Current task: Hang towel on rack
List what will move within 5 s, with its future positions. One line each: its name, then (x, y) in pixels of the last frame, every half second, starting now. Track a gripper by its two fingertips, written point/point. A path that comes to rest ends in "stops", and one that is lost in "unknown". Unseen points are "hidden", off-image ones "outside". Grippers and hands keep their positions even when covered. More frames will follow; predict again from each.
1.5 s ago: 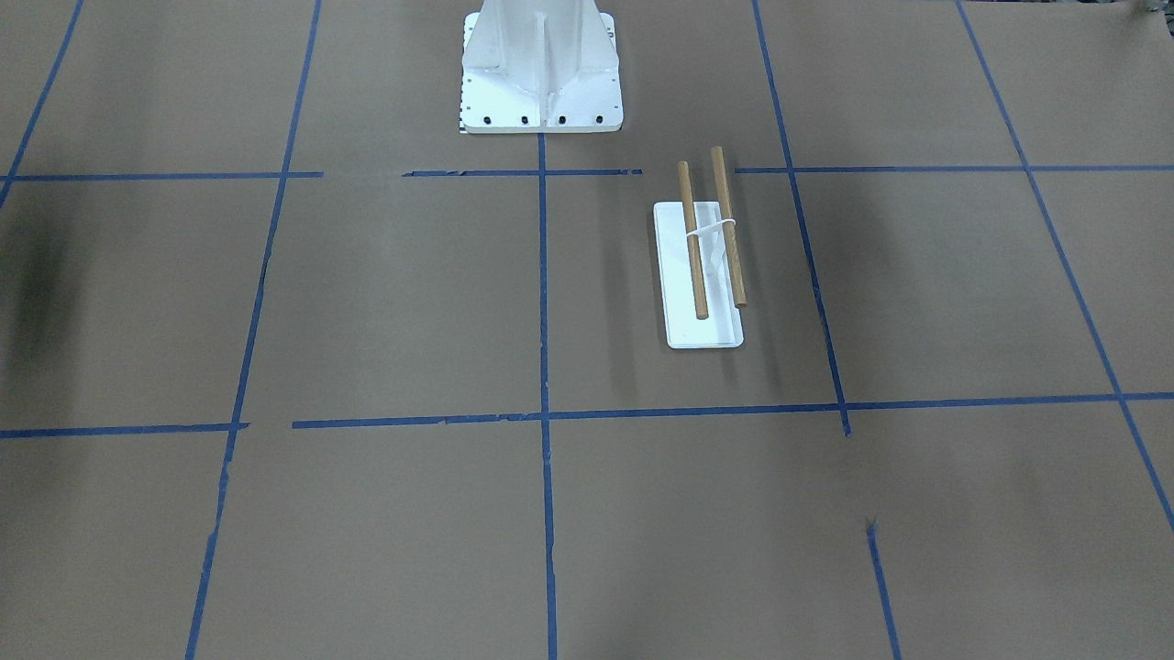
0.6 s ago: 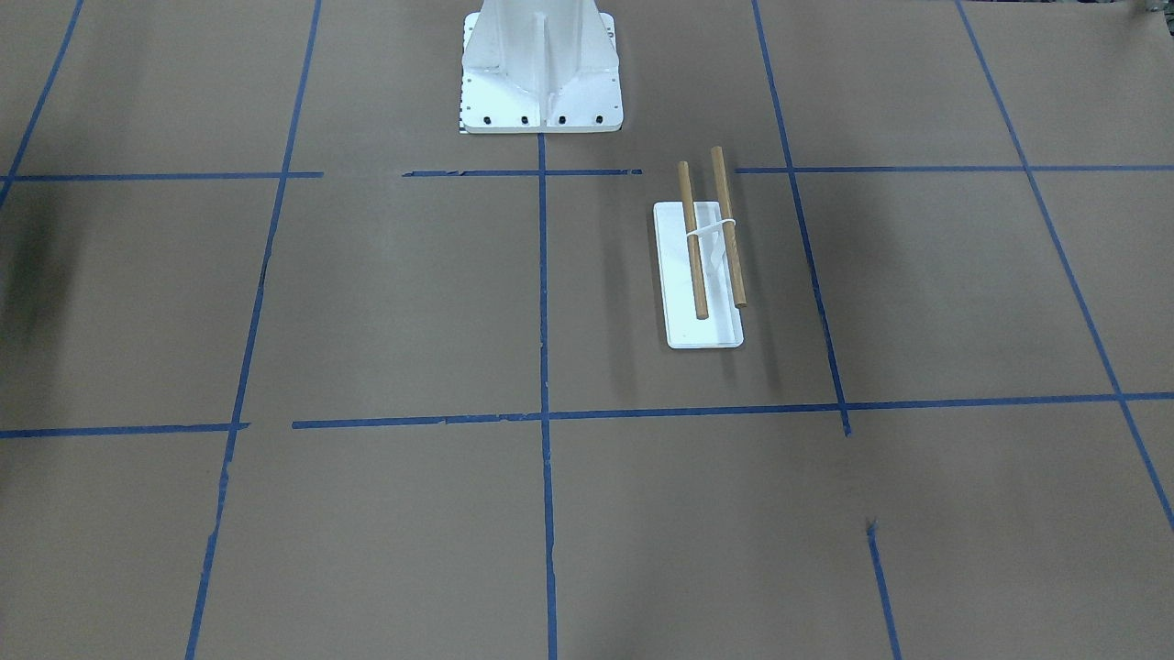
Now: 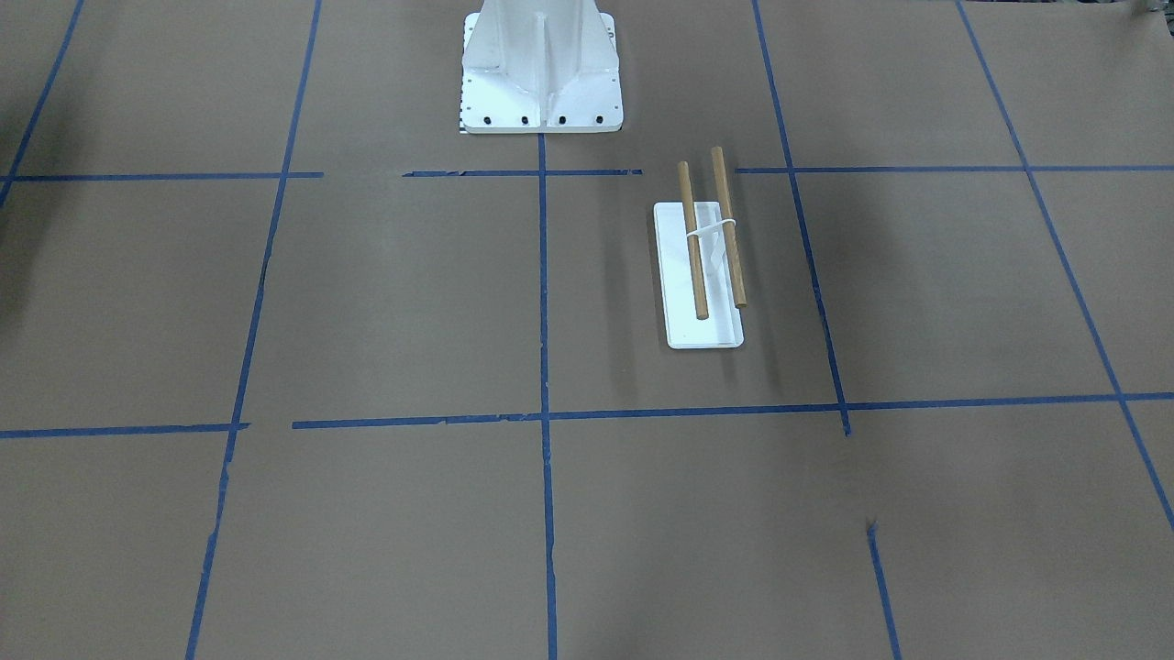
purple towel: hidden hidden hidden hidden (93, 277) (305, 255) (516, 234) (621, 222) (635, 220) (649, 217) (652, 216)
robot's left gripper: outside outside outside outside outside (1129, 311)/(1066, 301) (885, 282)/(838, 287) (773, 239)/(732, 256) (738, 209)/(704, 228) (727, 199)/(697, 216) (720, 197)/(695, 211)
robot's right gripper: outside outside outside outside (47, 266)/(45, 266) (404, 246)/(402, 246) (590, 173)/(588, 173) (637, 155)/(634, 155) (651, 154)/(649, 155) (658, 154)/(656, 154) (659, 159)/(657, 160)

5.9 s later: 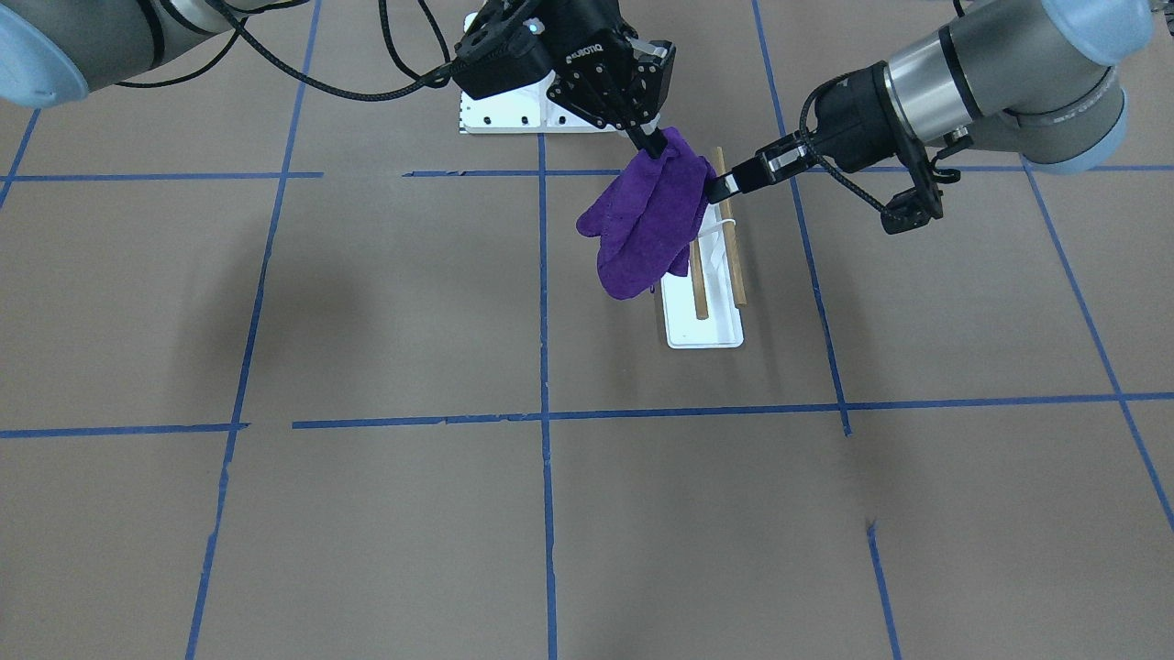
purple towel: (649, 216) (670, 221) (691, 225) (707, 231) (700, 241) stops
robot's left gripper: (702, 197)/(701, 198) (704, 190)/(703, 191) (722, 171)/(721, 171) (817, 160)/(817, 160) (845, 185)/(843, 184) (912, 216)/(897, 215) (1010, 278)/(990, 272) outside/(1150, 317) outside outside outside
robot's right gripper: (659, 152)/(657, 153) (639, 139)/(591, 147) (549, 151)/(486, 162) (506, 192)/(442, 200) (478, 216)/(414, 221) (424, 252)/(360, 252) (299, 288)/(229, 287) (93, 332)/(13, 338) outside outside outside

